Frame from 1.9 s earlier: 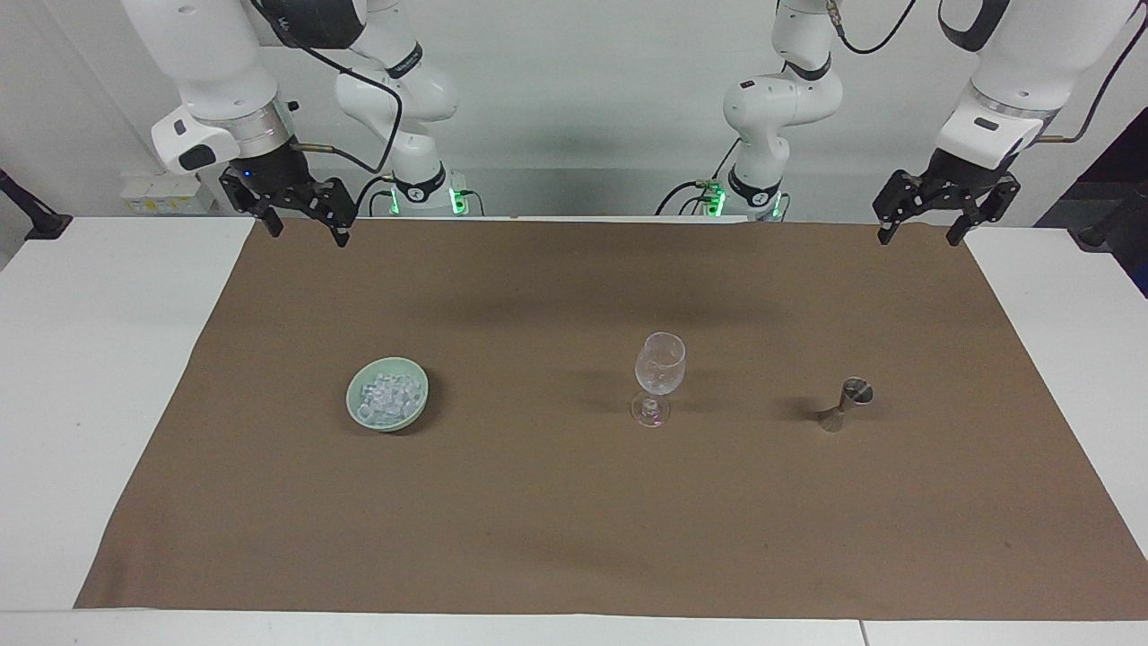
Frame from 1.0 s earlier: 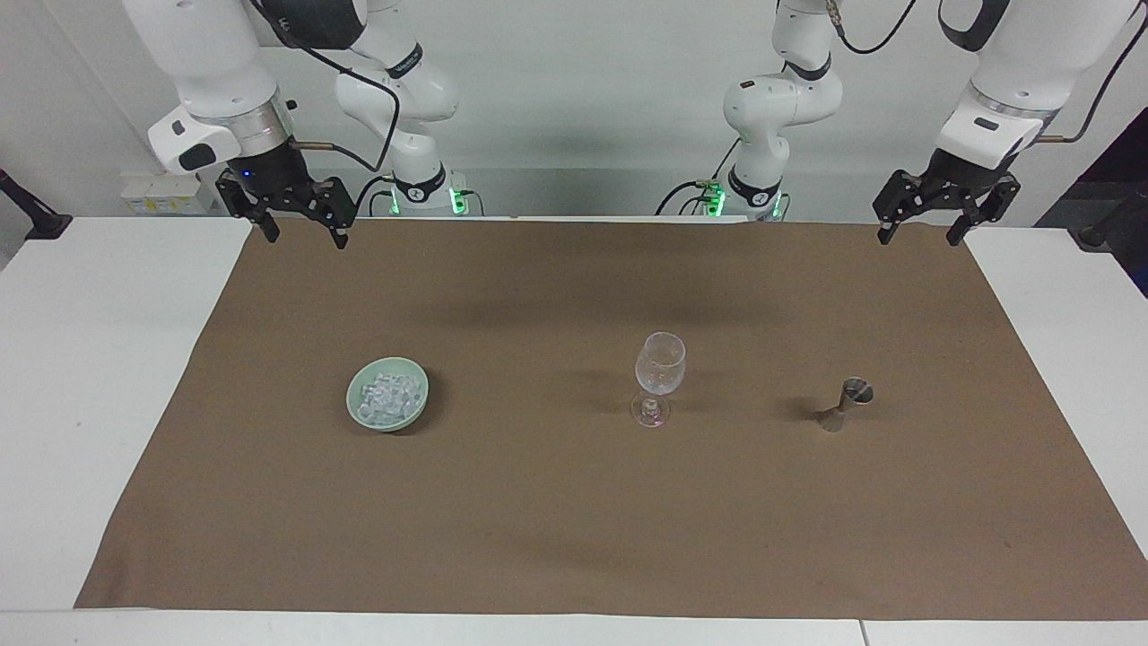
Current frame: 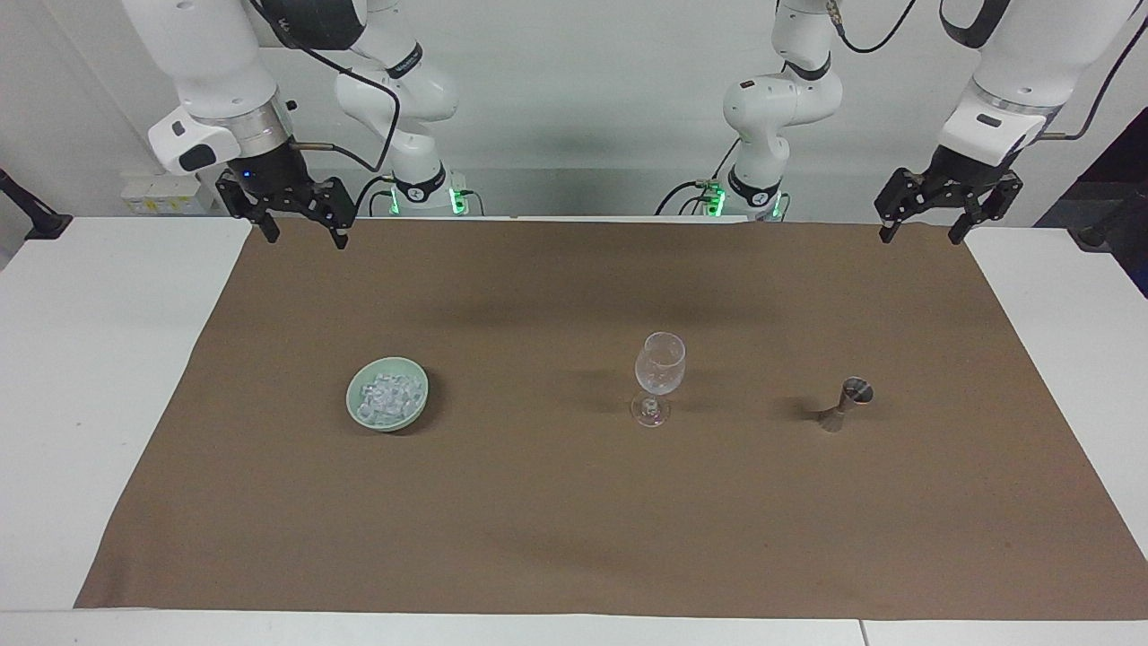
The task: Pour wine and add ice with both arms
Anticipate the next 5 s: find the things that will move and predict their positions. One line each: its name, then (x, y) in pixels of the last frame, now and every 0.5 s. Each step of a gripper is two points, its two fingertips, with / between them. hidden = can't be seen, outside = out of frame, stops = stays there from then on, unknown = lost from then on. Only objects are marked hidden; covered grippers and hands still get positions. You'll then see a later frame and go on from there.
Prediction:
robot's left gripper: (887, 239)/(951, 239) (898, 222)/(965, 222) (918, 200)/(985, 198) (935, 193)/(1003, 190) (932, 205)/(998, 201) (928, 209)/(993, 206) (964, 218)/(1035, 223) (964, 239)/(1031, 245) (954, 244)/(1017, 252) (945, 238)/(1006, 265) (940, 273)/(979, 318)

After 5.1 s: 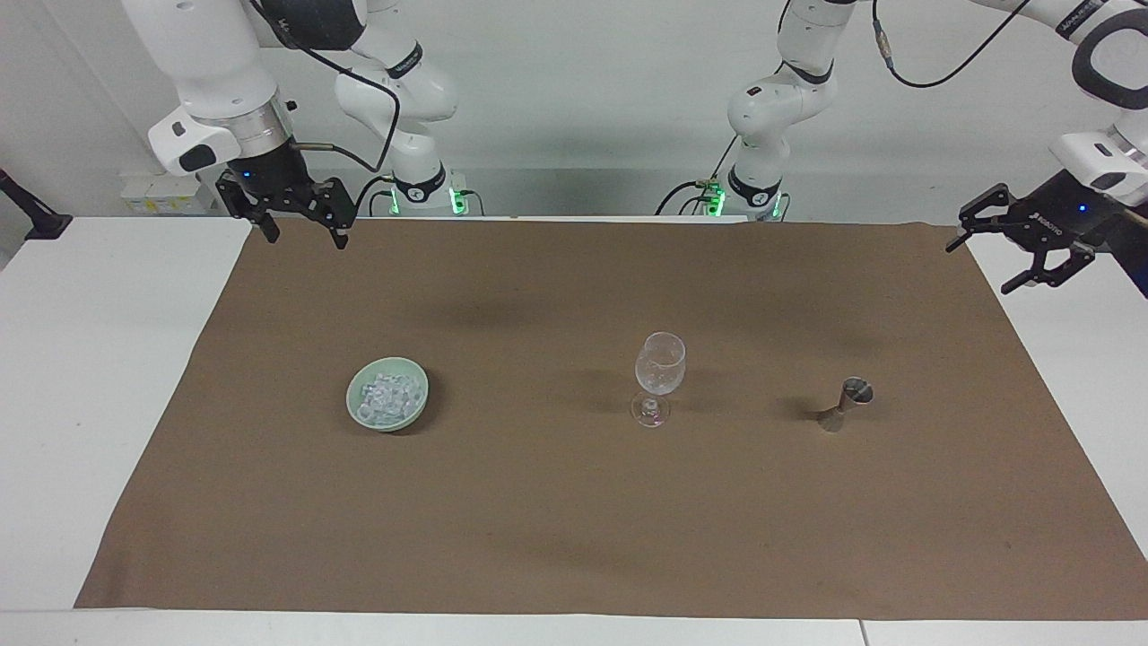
robot's left gripper: (938, 281)/(974, 328) (933, 307)/(961, 357) (907, 343)/(931, 394) (894, 366)/(920, 414) (865, 368)/(887, 416) (852, 372)/(872, 420) (842, 378)/(862, 426) (832, 381)/(849, 423) (831, 392)/(840, 415) (832, 399)/(837, 410) (824, 386)/(829, 397)

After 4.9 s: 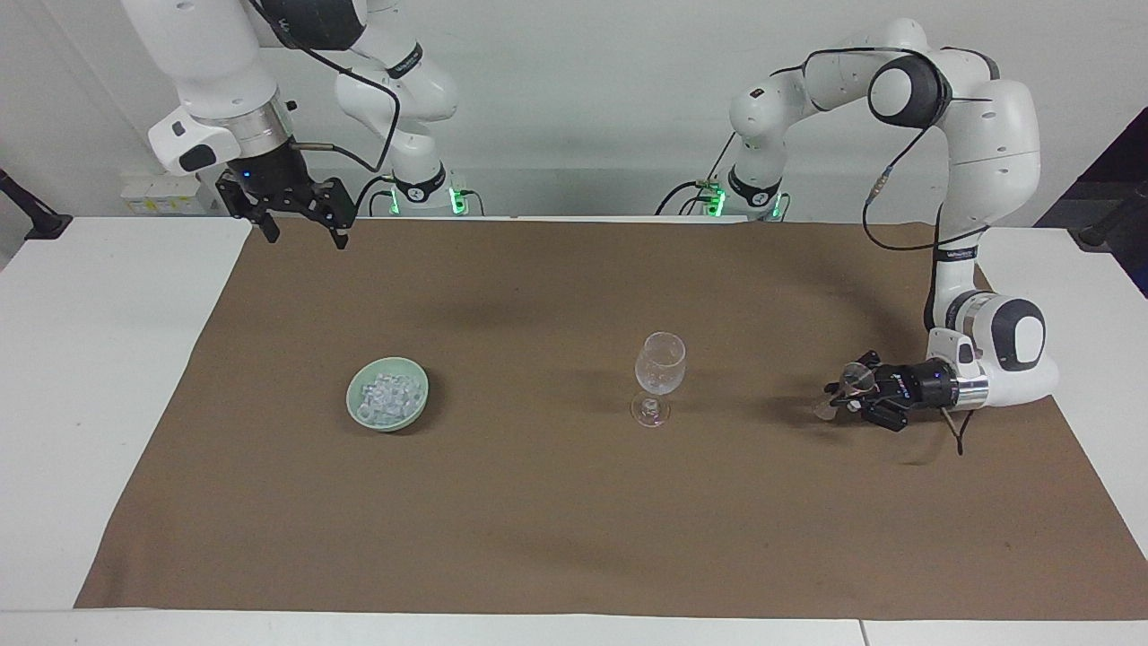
metal jigger: (839, 391) (802, 381) (766, 368) (742, 356) (732, 344) (730, 342) (729, 340) (724, 341) stops
robot's left gripper: (830, 392)/(835, 404) (790, 384)/(793, 395) (753, 369)/(755, 380) (731, 356)/(733, 367) (724, 342)/(726, 353) (724, 345)/(726, 356) (719, 343)/(721, 354) (713, 344)/(716, 355) stops

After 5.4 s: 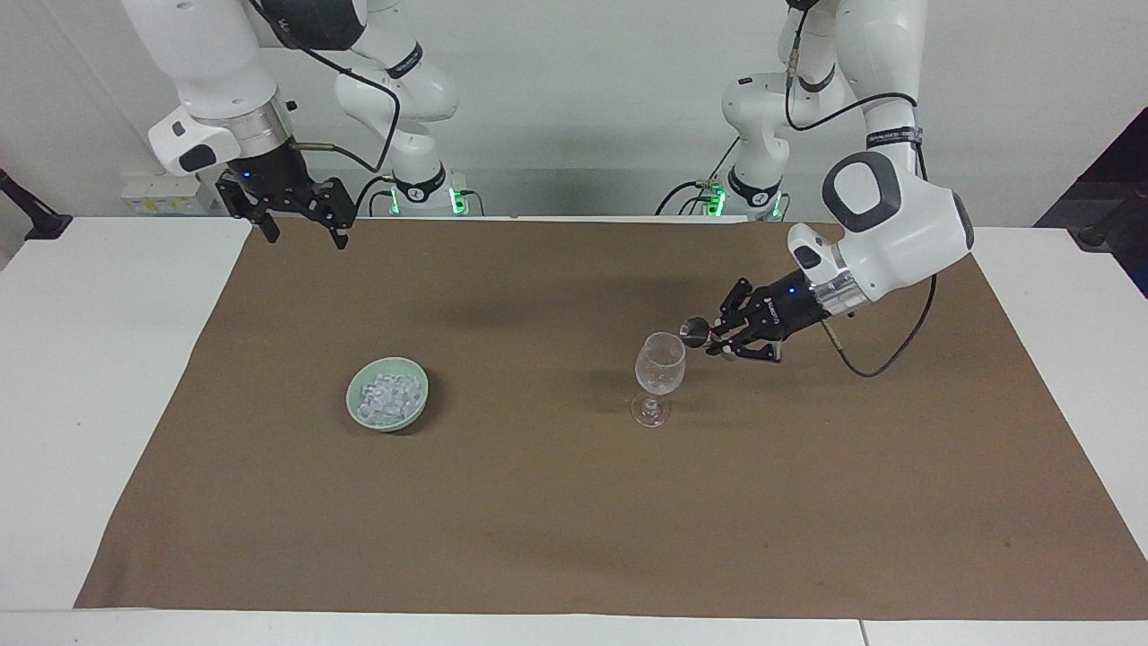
metal jigger: (710, 339) (707, 337) (704, 337) (704, 338) (703, 336) (703, 332) (706, 327) (703, 320) (697, 319) (695, 322) (711, 327)
robot's left gripper: (708, 342)/(712, 353) (704, 339)/(709, 350) (698, 336)/(702, 348) (707, 339)/(712, 350) (703, 337)/(709, 348) (705, 333)/(711, 343) (715, 327)/(721, 336) (708, 317)/(714, 326) stops

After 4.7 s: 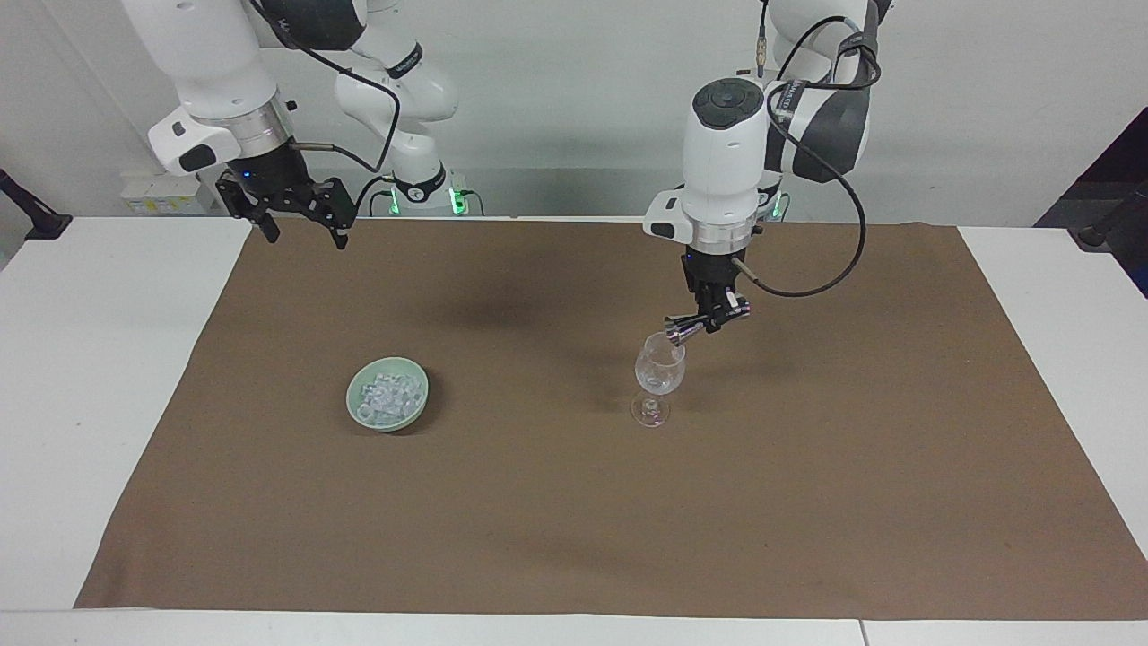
metal jigger: (696, 323) (722, 330) (767, 333) (848, 338) (881, 342) (891, 345) (882, 353) (880, 357) (891, 372) (894, 388) (886, 404)
robot's left gripper: (706, 321)/(713, 329) (727, 324)/(735, 333) (796, 335)/(802, 347) (836, 339)/(840, 351) (875, 343)/(880, 353) (880, 350)/(885, 360) (865, 355)/(869, 365) (871, 358)/(876, 368) (883, 370)/(888, 380) (879, 394)/(885, 404) (874, 408)/(881, 418)
robot's right gripper: (277, 237)/(341, 243) (277, 237)/(341, 243) (277, 237)/(341, 243) (277, 237)/(341, 243) (277, 237)/(341, 243) (269, 237)/(333, 244) (270, 261)/(334, 267) (305, 322)/(363, 327) (345, 359)/(399, 361) (352, 380)/(403, 382) (358, 389)/(398, 391)

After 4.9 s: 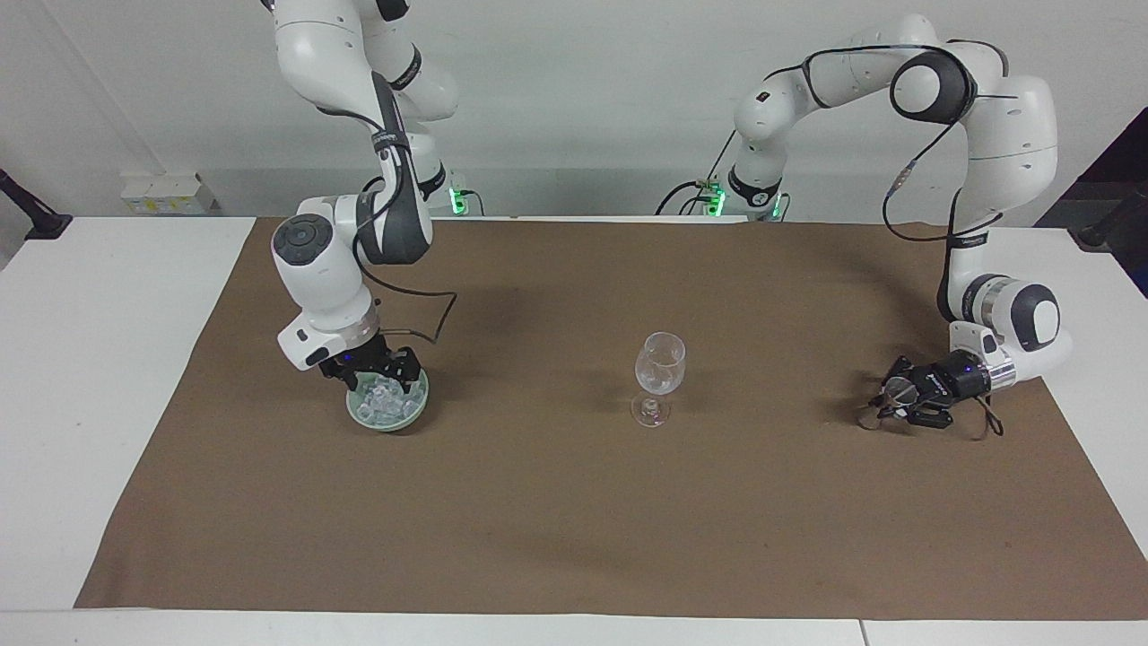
clear ice cube: (378, 395) (378, 395) (377, 394) (371, 381) (377, 353) (454, 336) (586, 311) (650, 309) (659, 322) (658, 330) (661, 338)
robot's left gripper: (874, 407)/(881, 418) (874, 413)/(882, 423) (873, 415)/(881, 425) (870, 407)/(889, 432) (874, 391)/(907, 435) (893, 366)/(918, 408) (938, 330)/(965, 375) (938, 285)/(971, 336) (931, 259)/(978, 307) (926, 247)/(987, 278) (915, 241)/(976, 245)
robot's right gripper: (358, 388)/(400, 389) (362, 394)/(398, 395) (373, 395)/(389, 395) (356, 371)/(374, 371) (362, 344)/(382, 345) (440, 339)/(459, 340) (587, 307)/(607, 307) (646, 314)/(665, 313) (653, 326)/(672, 324) (652, 344)/(671, 343) (653, 345)/(671, 344)

